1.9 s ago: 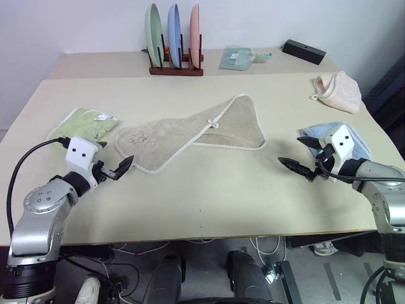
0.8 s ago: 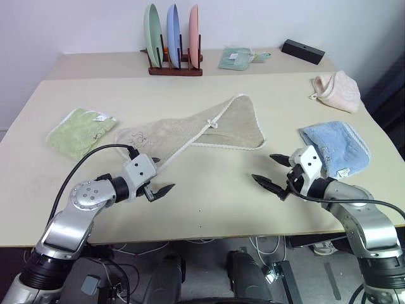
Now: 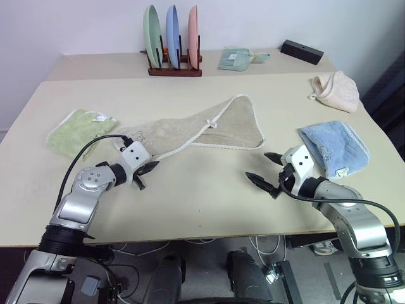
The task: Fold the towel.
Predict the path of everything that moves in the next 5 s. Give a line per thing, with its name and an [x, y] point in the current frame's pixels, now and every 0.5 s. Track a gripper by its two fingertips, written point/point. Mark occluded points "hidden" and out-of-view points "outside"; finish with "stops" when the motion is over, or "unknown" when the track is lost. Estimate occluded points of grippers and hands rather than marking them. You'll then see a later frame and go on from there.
beige towel: [193, 131] [199, 132] [184, 142] [179, 144] [178, 145] [190, 126] [186, 70] [188, 87] [193, 124] [195, 153] [193, 151]
left gripper: [157, 160]/[159, 161] [171, 167]/[174, 169] [124, 171]/[127, 173] [117, 173]/[121, 175] [118, 176]/[121, 178] [118, 120]/[121, 122] [106, 61]/[109, 63] [109, 79]/[112, 81] [117, 115]/[120, 118] [123, 146]/[127, 148] [110, 138]/[124, 148]
right gripper: [263, 153]/[245, 172] [268, 137]/[247, 158] [265, 120]/[248, 145] [236, 105]/[231, 132] [230, 114]/[230, 123] [261, 95]/[261, 99] [281, 51]/[281, 56] [279, 70]/[278, 74] [273, 106]/[272, 110] [266, 133]/[266, 136] [273, 120]/[269, 137]

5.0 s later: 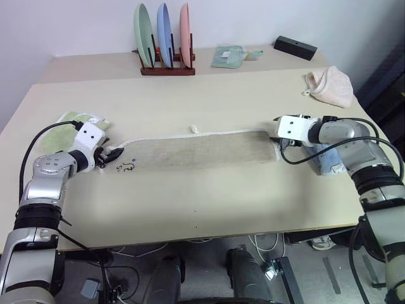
beige towel: [193, 151] [193, 151] [193, 151] [193, 151] [209, 154] stops
left gripper: [110, 138]/[124, 148] [126, 128]/[144, 141] [186, 151]/[199, 172] [200, 161]/[211, 183] [197, 157]/[208, 178] [194, 154]/[205, 175] [187, 155]/[199, 174] [178, 153]/[192, 171] [161, 161]/[180, 175] [140, 181]/[162, 180] [154, 148]/[158, 149]
right gripper: [273, 120]/[269, 137] [283, 140]/[265, 155] [272, 153]/[265, 159] [272, 151]/[270, 155] [280, 144]/[280, 147] [248, 149]/[248, 152] [235, 145]/[228, 154] [251, 132]/[249, 137] [242, 129]/[235, 139] [230, 123]/[218, 151] [221, 129]/[209, 159]

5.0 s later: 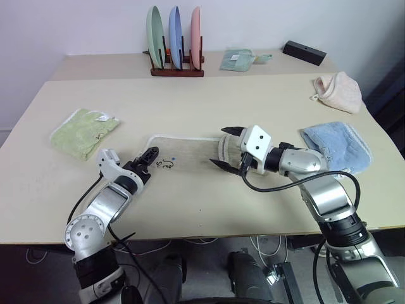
beige towel: [206, 154] [190, 150] [186, 149] [184, 151] [184, 151] [182, 153] [180, 154] [179, 154] [177, 154] [271, 110] [337, 136]
left gripper: [154, 148]/[158, 149] [131, 142]/[134, 144] [172, 144]/[176, 146] [190, 148]/[194, 150] [165, 129]/[172, 132] [166, 137]/[174, 141] [167, 146]/[175, 150] [156, 145]/[164, 152] [161, 158]/[168, 166] [173, 153]/[180, 160] [190, 152]/[196, 159]
right gripper: [221, 129]/[209, 159] [218, 145]/[209, 175] [222, 147]/[212, 177] [224, 146]/[215, 169] [221, 141]/[217, 150] [207, 146]/[204, 150] [207, 143]/[197, 152] [221, 142]/[204, 149] [197, 151]/[194, 155] [286, 109]/[286, 114] [343, 145]/[342, 150]

